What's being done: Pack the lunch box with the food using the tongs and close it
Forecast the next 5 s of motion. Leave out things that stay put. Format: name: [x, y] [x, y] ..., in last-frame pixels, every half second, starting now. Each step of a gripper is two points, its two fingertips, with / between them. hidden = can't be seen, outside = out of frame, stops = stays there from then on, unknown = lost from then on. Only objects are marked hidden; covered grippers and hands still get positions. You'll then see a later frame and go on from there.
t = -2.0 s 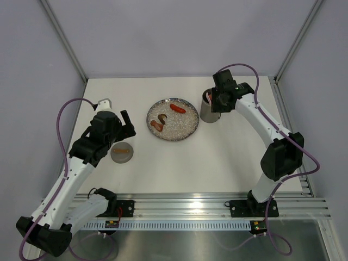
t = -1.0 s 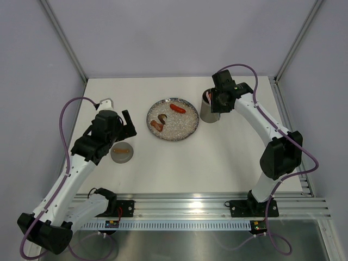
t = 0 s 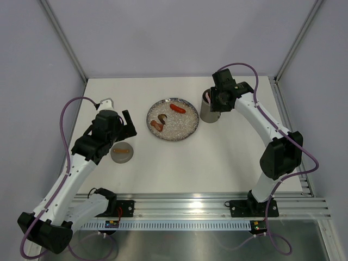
gray round lid with brown strap: [122, 153] [122, 153] [122, 153] [122, 153] [122, 153] [122, 153] [122, 153] [122, 153] [122, 153] [121, 154] [130, 141]
metal tongs with pink tips: [215, 104] [216, 104] [226, 113] [238, 128] [248, 140] stops
robot's left gripper: [114, 133]/[134, 127] [114, 133]/[134, 127] [114, 133]/[134, 127] [115, 133]/[134, 127] [114, 132]/[134, 127] [109, 141]/[127, 134] [110, 160]/[120, 151] [114, 154]/[122, 145] [115, 155]/[121, 146] [116, 153]/[118, 150] [118, 142]/[120, 140]
robot's right gripper: [213, 111]/[220, 111] [215, 110]/[218, 110] [231, 96]/[234, 96] [249, 139]/[252, 140] [242, 139]/[254, 146] [238, 122]/[252, 131] [232, 122]/[247, 130] [229, 124]/[244, 131] [227, 126]/[242, 133] stops

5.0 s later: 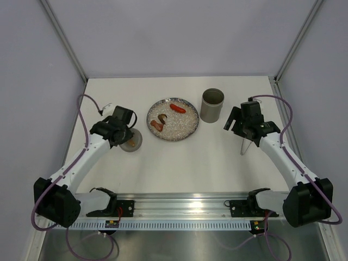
gray round lid with brown strap: [130, 140] [183, 149] [201, 156] stops
robot's left gripper: [124, 138]/[127, 136] [182, 144]/[186, 145] [198, 151]/[203, 152] [193, 147]/[201, 149] [144, 129]/[158, 128] [135, 136]/[150, 134] [134, 137]/[149, 135] stops
robot's right gripper: [226, 126]/[241, 133] [237, 128]/[253, 136] [240, 133]/[255, 142] [238, 133]/[253, 140] [213, 142]/[229, 145] [195, 148]/[208, 146] [194, 149]/[206, 149] [196, 152]/[205, 154] [199, 152]/[202, 153] [199, 147]/[206, 148] [200, 151]/[207, 154]

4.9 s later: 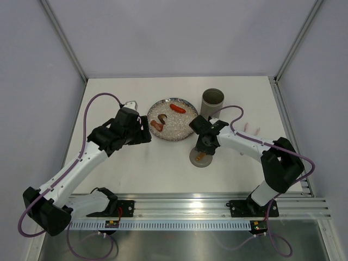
gray round lid with brown strap: [201, 157] [201, 157] [201, 153] [206, 131] [211, 108] [215, 93] [215, 94] [214, 95] [212, 96] [211, 94] [210, 93]
robot's right gripper: [200, 151]/[207, 153] [199, 154]/[206, 158] [202, 156]/[202, 156] [207, 148]/[207, 148] [216, 101]/[216, 101] [220, 90]/[220, 90] [221, 91]/[221, 91] [216, 94]/[216, 94] [215, 93]/[215, 93] [212, 89]/[212, 89] [213, 89]/[213, 89]

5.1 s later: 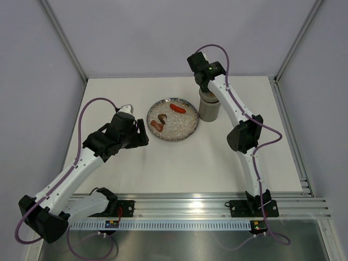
gray round lid with brown strap: [210, 94] [211, 94] [211, 97] [212, 100] [212, 102] [212, 102] [212, 102] [211, 100] stops
robot's right gripper: [213, 89]/[213, 89] [214, 90]/[214, 90] [215, 93]/[215, 93] [215, 98]/[215, 98] [215, 100]/[215, 100] [214, 102]/[214, 102] [214, 102]/[214, 102] [213, 101]/[215, 101] [210, 96]/[214, 95] [209, 95]/[213, 94] [211, 83]/[216, 82]

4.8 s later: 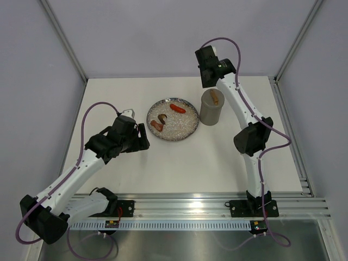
robot's right gripper: [209, 85]/[213, 85] [211, 91]/[215, 91] [211, 92]/[215, 92] [213, 89]/[219, 88] [208, 97]/[215, 96] [210, 100]/[217, 99] [211, 99]/[217, 98] [211, 100]/[218, 99] [214, 98]/[215, 98] [216, 95]/[216, 95] [218, 89]/[218, 89]

